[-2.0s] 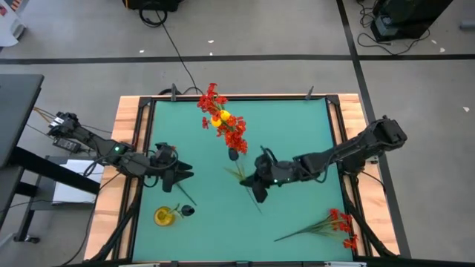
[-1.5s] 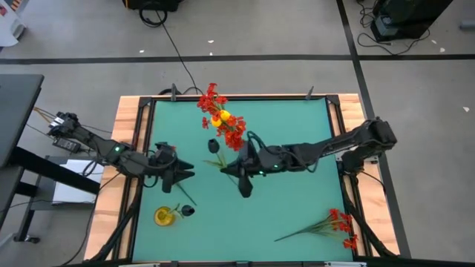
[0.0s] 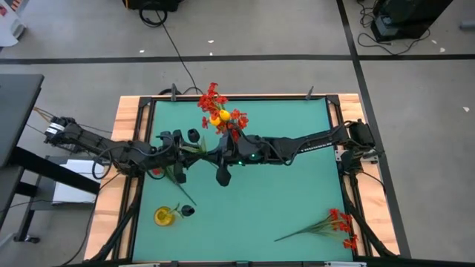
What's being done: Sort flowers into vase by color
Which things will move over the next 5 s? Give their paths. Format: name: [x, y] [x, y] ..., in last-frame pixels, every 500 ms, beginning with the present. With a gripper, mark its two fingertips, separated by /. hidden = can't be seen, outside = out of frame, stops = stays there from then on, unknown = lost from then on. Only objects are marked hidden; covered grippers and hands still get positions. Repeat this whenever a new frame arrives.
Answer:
black tulip: [196, 147] [189, 154] [154, 159] [153, 180] [158, 191] [167, 200] [174, 204] stops
robot's left gripper: [205, 148]/[206, 153] [201, 160]/[201, 160] [168, 168]/[168, 168] [160, 194]/[159, 195] [163, 197]/[163, 197] [168, 202]/[165, 208] [163, 190]/[161, 198] [156, 169]/[161, 171] [162, 171]/[169, 171] [166, 171]/[176, 168] [172, 173]/[182, 170]
robot's right gripper: [201, 156]/[201, 156] [202, 163]/[203, 156] [204, 166]/[207, 157] [207, 168]/[210, 160] [207, 167]/[210, 159] [206, 169]/[210, 160] [206, 170]/[211, 160] [220, 176]/[227, 170] [236, 186]/[243, 179] [243, 186]/[249, 178] [250, 188]/[254, 179]

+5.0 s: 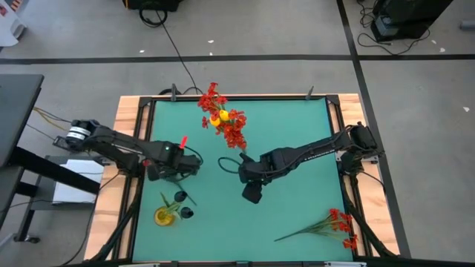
black tulip: [180, 214] [180, 214] [180, 214] [180, 214] [180, 214] [180, 214] [180, 214] [180, 214] [180, 214] [180, 214] [170, 224]
red flower bunch: [168, 170] [168, 170] [168, 170] [176, 165] [176, 148] [187, 142] [174, 153] [161, 164] [148, 176] [148, 188] [152, 194]
robot's left gripper: [172, 173]/[182, 170] [174, 181]/[184, 180] [172, 185]/[181, 182] [179, 182]/[180, 182] [175, 166]/[176, 166] [178, 163]/[179, 163] [164, 162]/[165, 162] [162, 167]/[161, 168] [156, 196]/[155, 197] [159, 202]/[158, 203] [159, 204]/[157, 205]
robot's right gripper: [250, 188]/[254, 179] [252, 193]/[256, 183] [263, 201]/[268, 191] [261, 200]/[266, 191] [260, 202]/[264, 193] [249, 198]/[256, 192] [233, 197]/[241, 194] [233, 195]/[241, 193] [242, 200]/[250, 197] [244, 205]/[253, 202] [244, 206]/[253, 204]

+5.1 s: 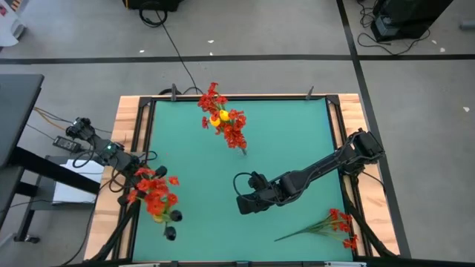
red flower bunch: [327, 228] [327, 228] [327, 228] [327, 228] [327, 228] [327, 228] [327, 228] [328, 229] [330, 230] [311, 233] [266, 223]
robot's left gripper: [159, 204]/[157, 206] [157, 202]/[150, 208] [152, 196]/[146, 200] [148, 198]/[140, 204] [137, 195]/[131, 202] [136, 173]/[132, 177] [145, 157]/[140, 163] [156, 164]/[152, 172] [167, 162]/[165, 171] [172, 157]/[169, 167] [184, 158]/[182, 170]
robot's right gripper: [244, 206]/[253, 203] [244, 205]/[252, 202] [245, 208]/[254, 206] [244, 205]/[252, 203] [249, 208]/[258, 207] [266, 242]/[277, 243] [304, 238]/[312, 230] [316, 233]/[317, 222] [319, 235]/[318, 225] [303, 236]/[303, 235] [256, 219]/[256, 218]

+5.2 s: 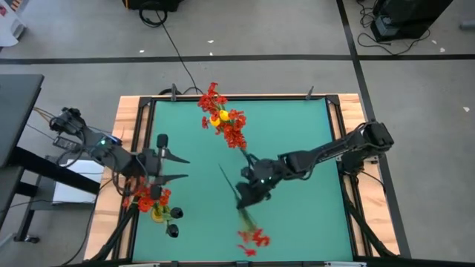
red flower bunch: [247, 220] [224, 203] [226, 206] [226, 207] [226, 207] [202, 190] [162, 163] [123, 146] [87, 172] [86, 176] [94, 174]
robot's left gripper: [189, 162]/[188, 175] [201, 172]/[199, 183] [202, 161]/[201, 173] [219, 165]/[216, 176] [224, 172]/[223, 176] [215, 173]/[215, 174] [177, 160]/[177, 160] [141, 164]/[141, 165] [113, 192]/[113, 192] [81, 192]/[80, 192] [118, 202]/[118, 202]
robot's right gripper: [239, 210]/[240, 210] [220, 187]/[220, 188] [220, 188]/[220, 189] [221, 190]/[221, 191] [219, 186]/[219, 187] [220, 172]/[218, 177] [221, 172]/[219, 176] [219, 173]/[218, 176] [219, 167]/[220, 170] [220, 168]/[221, 172] [221, 175]/[223, 178]

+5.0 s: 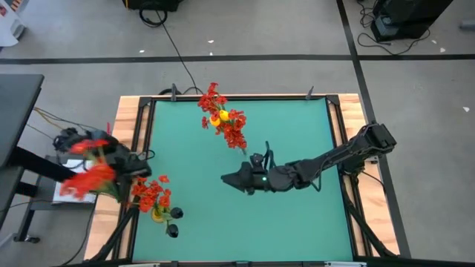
red flower bunch: [148, 196] [148, 196] [149, 195] [150, 192] [150, 193] [151, 196] [157, 211] [163, 216] [161, 214] stops
red flower bunch: [94, 174] [108, 179] [122, 162] [142, 120] [159, 121] [174, 139] [168, 174] [159, 191] [153, 190] [147, 189] [146, 190]
robot's left gripper: [118, 202]/[118, 202] [132, 203]/[132, 203] [137, 176]/[136, 176] [153, 142]/[153, 142] [162, 144]/[162, 145] [176, 164]/[176, 164] [166, 196]/[165, 196] [159, 204]/[159, 205] stops
robot's right gripper: [221, 175]/[223, 178] [223, 190]/[227, 192] [223, 187]/[227, 188] [225, 181]/[229, 182] [228, 182]/[233, 183] [234, 192]/[240, 191] [240, 200]/[245, 200] stops

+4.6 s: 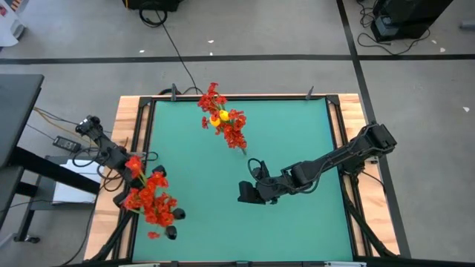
red flower bunch: [145, 188] [147, 191] [151, 193] [149, 197] stops
robot's left gripper: [155, 204]/[155, 205] [157, 207]/[156, 208] [159, 208]/[157, 210] [159, 201]/[150, 208] [146, 190]/[133, 198] [141, 149]/[132, 157] [161, 146]/[158, 154] [177, 131]/[177, 134] [174, 129]/[174, 129] [182, 139]/[182, 139] [186, 148]/[186, 148]
robot's right gripper: [238, 201]/[244, 202] [238, 200]/[244, 201] [237, 197]/[243, 199] [237, 198]/[243, 199] [236, 195]/[242, 196] [233, 192]/[238, 191] [242, 192]/[245, 188] [245, 159]/[245, 159] [271, 151]/[271, 151] [285, 150]/[285, 150] [287, 156]/[287, 156]

